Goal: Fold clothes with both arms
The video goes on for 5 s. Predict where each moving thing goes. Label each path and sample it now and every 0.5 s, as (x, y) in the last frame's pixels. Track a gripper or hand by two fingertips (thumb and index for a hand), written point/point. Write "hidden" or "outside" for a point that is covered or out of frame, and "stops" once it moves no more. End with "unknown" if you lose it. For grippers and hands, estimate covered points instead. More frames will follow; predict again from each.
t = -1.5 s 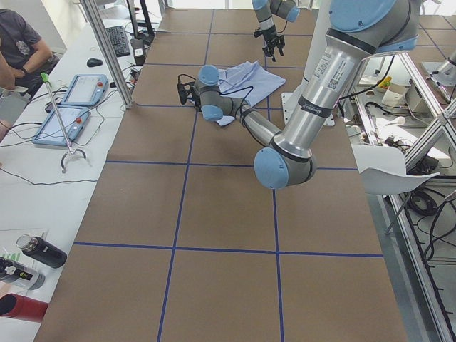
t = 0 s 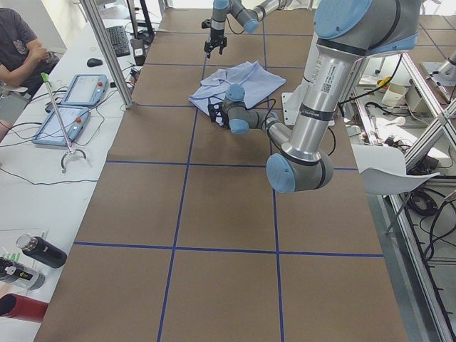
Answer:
light blue shirt: (237, 90) (234, 92) (230, 94) (216, 101) (208, 105) stops
human hand on the left: (44, 51)/(49, 56) (45, 51)/(50, 56) (45, 51)/(50, 56) (44, 55)/(49, 62) (43, 60)/(49, 66) stops
robot's left gripper: (224, 127)/(223, 121) (222, 125)/(221, 124) (199, 123)/(199, 123) (165, 115)/(165, 115) (155, 115)/(155, 110) (164, 112)/(165, 104) (180, 115)/(181, 108) (183, 121)/(183, 113) (183, 123)/(184, 115) (185, 121)/(185, 113) (185, 119)/(185, 111)
robot's right gripper: (209, 58)/(220, 54) (209, 58)/(219, 55) (208, 59)/(219, 55) (207, 59)/(218, 55) (205, 64)/(216, 61) (219, 81)/(227, 76) (237, 93)/(239, 84) (248, 97)/(245, 87) (249, 95)/(244, 84) (246, 85)/(240, 74) (246, 79)/(241, 68)

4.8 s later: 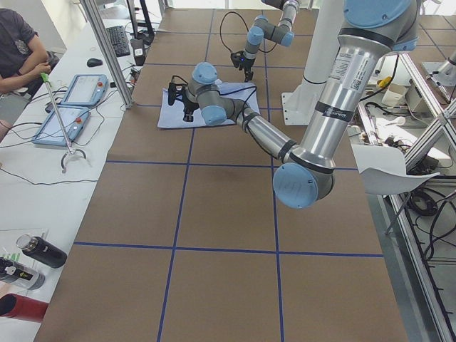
robot's left gripper: (185, 120)/(185, 112) (185, 119)/(185, 111) (187, 117)/(187, 109) (188, 120)/(189, 112) (189, 120)/(189, 112) (189, 118)/(189, 110) (190, 116)/(191, 107) (193, 110)/(193, 101) (193, 110)/(194, 101) (193, 109)/(194, 100) (192, 103)/(193, 95)
robot's right gripper: (246, 81)/(240, 71) (247, 75)/(243, 64) (239, 83)/(235, 72) (231, 92)/(227, 80) (224, 96)/(220, 84) (223, 96)/(219, 84) (220, 83)/(214, 71) (218, 73)/(213, 61) (211, 77)/(207, 65) (199, 83)/(196, 71) (189, 73)/(187, 61)

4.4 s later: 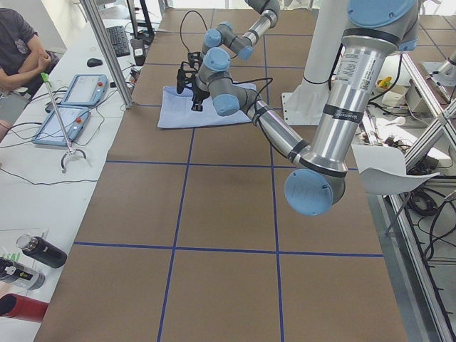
human hand on the left: (44, 56)/(51, 61) (47, 58)/(53, 63) (47, 59)/(53, 64) (40, 60)/(46, 66) (33, 61)/(39, 68) (32, 61)/(39, 69) (31, 61)/(38, 69) stops
robot's left gripper: (193, 110)/(194, 101) (192, 104)/(193, 96) (191, 103)/(192, 94) (190, 101)/(191, 93) (190, 101)/(191, 93) (190, 101)/(191, 92) (190, 101)/(191, 92) (191, 99)/(192, 90) (192, 98)/(193, 89) (192, 99)/(193, 90) (197, 102)/(198, 92)
robot's right gripper: (203, 84)/(199, 72) (192, 76)/(189, 65) (184, 69)/(181, 58) (179, 76)/(178, 64) (182, 83)/(181, 72) (187, 86)/(185, 75) (189, 79)/(186, 68) (195, 71)/(195, 62) (209, 65)/(216, 60) (223, 70)/(234, 68) (234, 78)/(245, 76)

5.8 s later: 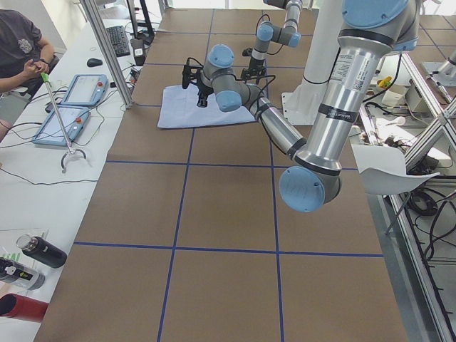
robot's left gripper: (199, 106)/(199, 96) (199, 105)/(200, 95) (199, 104)/(200, 94) (199, 102)/(200, 92) (206, 103)/(206, 93) (233, 99)/(230, 90) (253, 104)/(249, 96) (257, 111)/(253, 103) stops
robot's right gripper: (244, 86)/(256, 84) (246, 87)/(257, 85) (246, 87)/(256, 84) (247, 87)/(252, 86) (249, 85)/(249, 85) (256, 83)/(256, 83) (259, 81)/(259, 81) (258, 82)/(259, 81) (252, 82)/(261, 80) (252, 84)/(264, 81) (254, 86)/(266, 83)

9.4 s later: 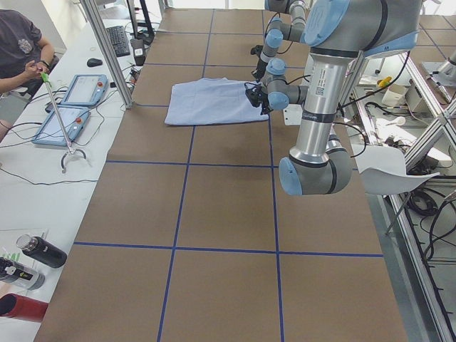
light blue shirt: (217, 102) (217, 102) (217, 102) (217, 102) (217, 102) (216, 101) (215, 101) (214, 100) (209, 101) (204, 103) (199, 104)
robot's left gripper: (262, 114)/(257, 107) (268, 121)/(264, 115) (271, 120)/(267, 114) (270, 121)/(266, 115) (269, 120)/(265, 114) (267, 120)/(264, 115) (265, 114)/(265, 114) (263, 96)/(263, 96) (241, 88)/(241, 87) (222, 89)/(222, 89) (198, 93)/(198, 93)
robot's right gripper: (257, 81)/(257, 81) (257, 81)/(257, 81) (257, 81)/(257, 81) (258, 81)/(258, 81) (258, 81)/(258, 81) (258, 81)/(258, 81) (258, 81)/(258, 81) (255, 72)/(255, 72) (240, 63)/(240, 63) (218, 65)/(218, 65) (196, 68)/(196, 68)

